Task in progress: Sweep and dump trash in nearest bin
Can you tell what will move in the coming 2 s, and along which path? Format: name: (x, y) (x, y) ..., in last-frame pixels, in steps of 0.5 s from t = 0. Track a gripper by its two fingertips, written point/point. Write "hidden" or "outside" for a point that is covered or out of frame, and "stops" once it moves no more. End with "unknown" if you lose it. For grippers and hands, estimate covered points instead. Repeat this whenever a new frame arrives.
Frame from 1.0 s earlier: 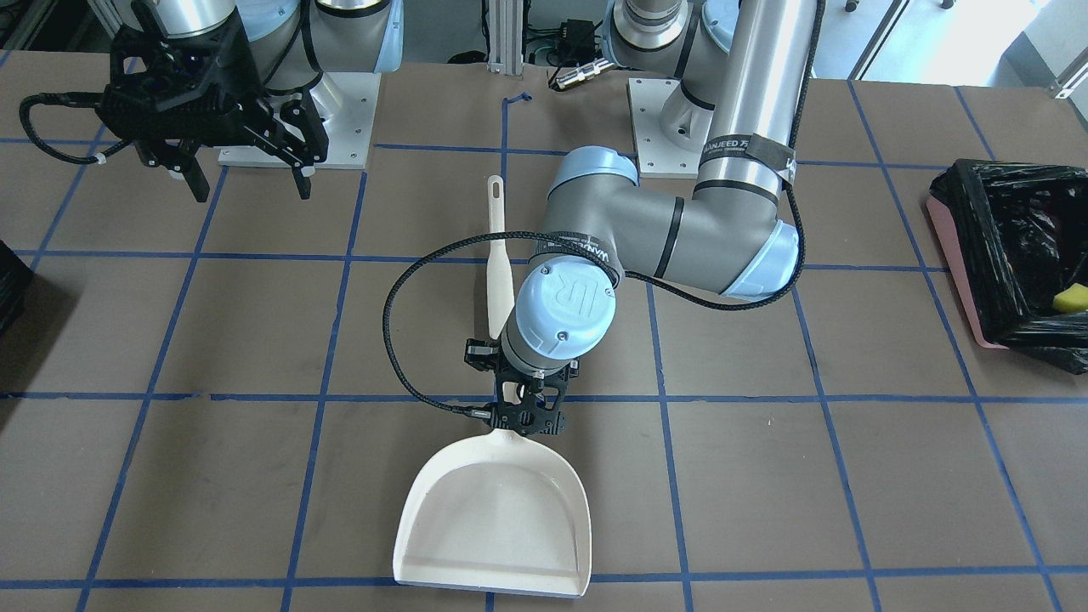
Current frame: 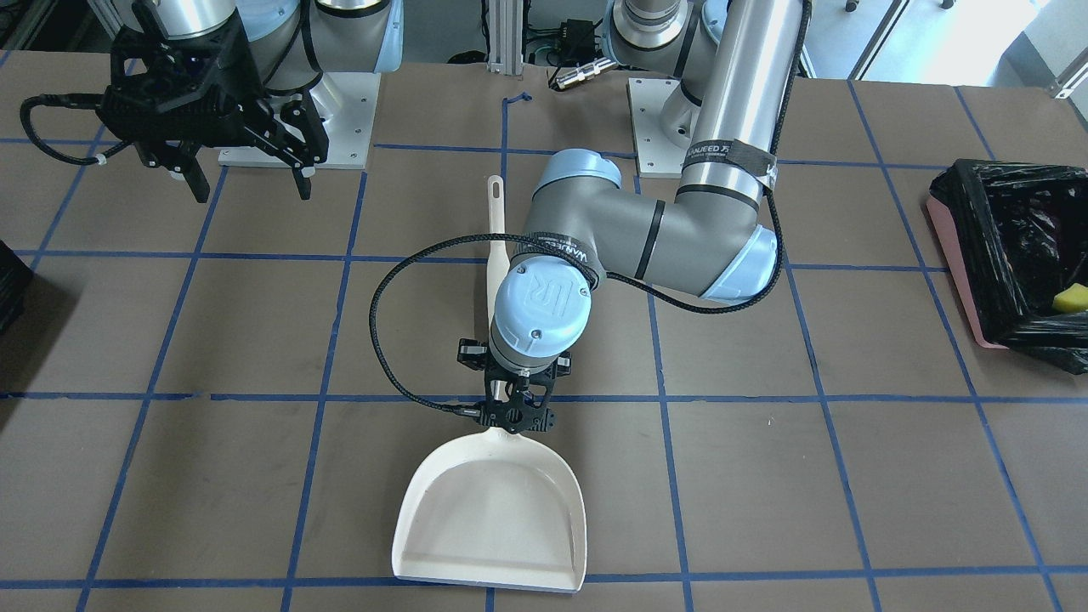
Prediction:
robot's left gripper: (518, 370)/(495, 368) (512, 367)/(489, 365) (514, 362)/(469, 360) (538, 355)/(468, 347) (656, 325)/(578, 317)

